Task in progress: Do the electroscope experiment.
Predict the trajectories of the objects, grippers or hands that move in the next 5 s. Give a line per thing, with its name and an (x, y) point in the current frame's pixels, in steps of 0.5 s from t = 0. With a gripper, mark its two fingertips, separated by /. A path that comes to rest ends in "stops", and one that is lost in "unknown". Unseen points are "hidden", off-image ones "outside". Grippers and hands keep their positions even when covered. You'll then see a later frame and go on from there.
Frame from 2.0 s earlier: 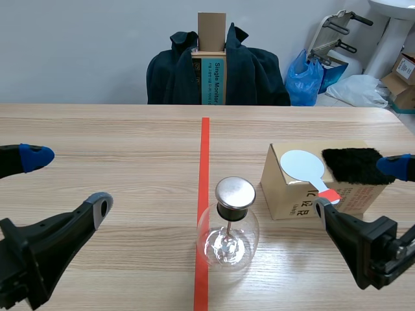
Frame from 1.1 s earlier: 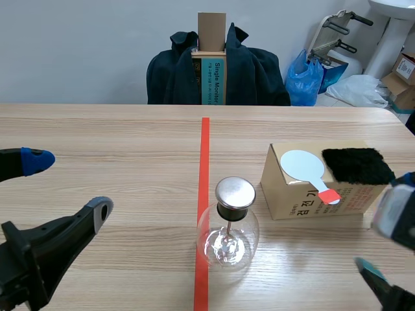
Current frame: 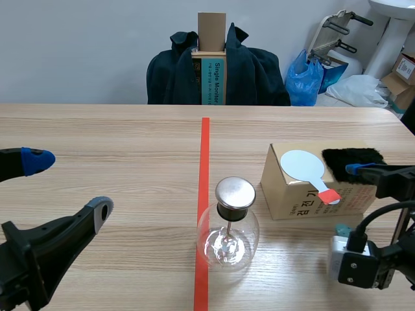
white round paddle with red-taped handle: (308, 173) (308, 173) (308, 173) (321, 162) (344, 144) hidden hidden (281, 141) (290, 151) (268, 171) (246, 192)
robot's left gripper: (50, 162)/(103, 198) (50, 162)/(103, 198) (50, 162)/(103, 198) (50, 162)/(103, 198) (50, 162)/(103, 198) (73, 192)/(95, 215) (154, 232)/(154, 232) (184, 239)/(184, 239) stops
robot's right gripper: (338, 224)/(351, 170) (323, 211)/(336, 157) (323, 209)/(335, 158) (329, 183)/(330, 182) (353, 187)/(353, 186) outside outside (319, 125)/(320, 124) (322, 174)/(323, 173) (300, 193)/(300, 192) (283, 212)/(284, 211)

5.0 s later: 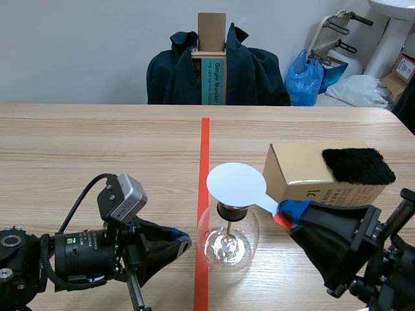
white round paddle with red-taped handle: (246, 192) (245, 196) (289, 163) (272, 176) (255, 188) (243, 198) (243, 197) (286, 163) hidden hidden hidden
robot's left gripper: (187, 240)/(187, 240) (187, 240)/(187, 240) (187, 240)/(187, 240) (187, 240)/(187, 240) (187, 240)/(187, 240) (187, 240)/(187, 240) (187, 240)/(187, 240) (187, 240)/(187, 240) (187, 240)/(187, 240) (187, 240)/(187, 240) (142, 223)/(142, 223)
robot's right gripper: (283, 212)/(284, 211) (282, 216)/(282, 215) (315, 184)/(316, 183) (324, 179)/(325, 178) (292, 203)/(292, 202) (281, 217)/(281, 216) (281, 216)/(281, 216) (316, 183)/(316, 182) (412, 144)/(413, 143) outside outside

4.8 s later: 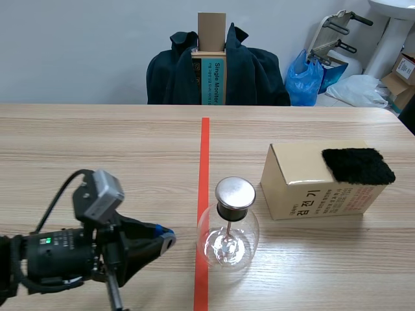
white round paddle with red-taped handle: hidden hidden hidden (372, 158) (363, 170) (378, 175) (368, 174) (382, 183) (387, 186) stops
robot's left gripper: (172, 237)/(172, 237) (102, 228)/(105, 236) (87, 197)/(112, 256) stops
robot's right gripper: outside outside outside (387, 177)/(388, 176) (392, 193)/(392, 192) (382, 196)/(383, 195) (401, 196)/(402, 195) (381, 211)/(382, 210) (385, 212)/(385, 212) (407, 215)/(407, 214) (378, 210)/(379, 209)

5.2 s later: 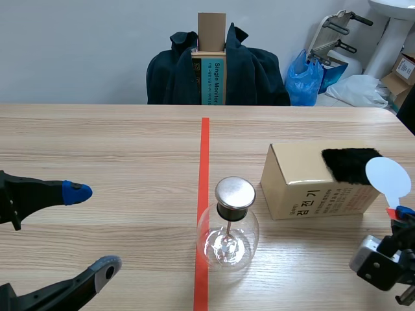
white round paddle with red-taped handle: (390, 185) (399, 160) hidden hidden hidden hidden (294, 167) (281, 174) (259, 184) (246, 193) (248, 192)
robot's left gripper: (87, 196)/(113, 255) (87, 197)/(113, 256) (100, 214)/(125, 256) (165, 242)/(165, 242) (177, 242)/(177, 242) (178, 244)/(178, 244) stops
robot's right gripper: (396, 210)/(397, 209) (410, 200)/(410, 199) outside outside outside (335, 110)/(336, 109) (322, 178)/(323, 177) (315, 189)/(316, 188) (291, 206)/(292, 205) (281, 217)/(281, 217) (281, 217)/(282, 216)

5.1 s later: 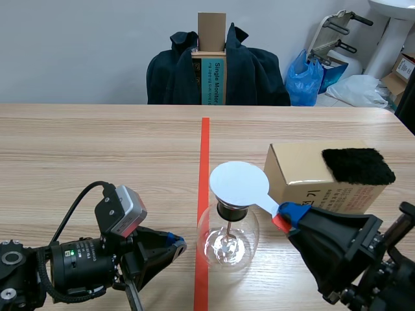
white round paddle with red-taped handle: (248, 192) (265, 181) (282, 171) (275, 174) (248, 190) (246, 193) (274, 175) (302, 160) (286, 167) (265, 178) (261, 181)
robot's right gripper: (284, 214)/(284, 213) (318, 188)/(318, 187) (340, 179)/(340, 178) (299, 199)/(300, 198) (282, 215)/(282, 214) (281, 216)/(281, 215) (300, 198)/(300, 197) (335, 179)/(335, 179) (312, 190)/(312, 189) (293, 203)/(294, 202) (293, 203)/(293, 203)

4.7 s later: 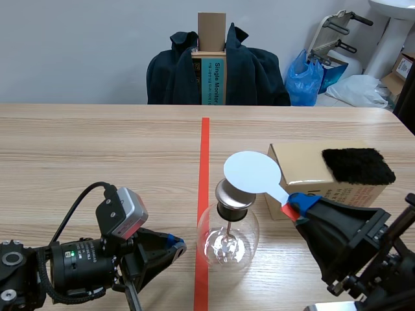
white round paddle with red-taped handle: (261, 181) (261, 181) (261, 181) (271, 175) (298, 162) (295, 161) (257, 184) (256, 183) (266, 176) (298, 161) (293, 162)
robot's right gripper: (293, 203)/(293, 203) (293, 203)/(293, 203) (293, 203)/(293, 203) (293, 203)/(293, 203) (321, 185)/(321, 184) (327, 182)/(328, 181) (287, 209)/(287, 208) (278, 219)/(279, 218) (288, 207)/(288, 206) (331, 179)/(331, 178) (326, 181)/(326, 180)

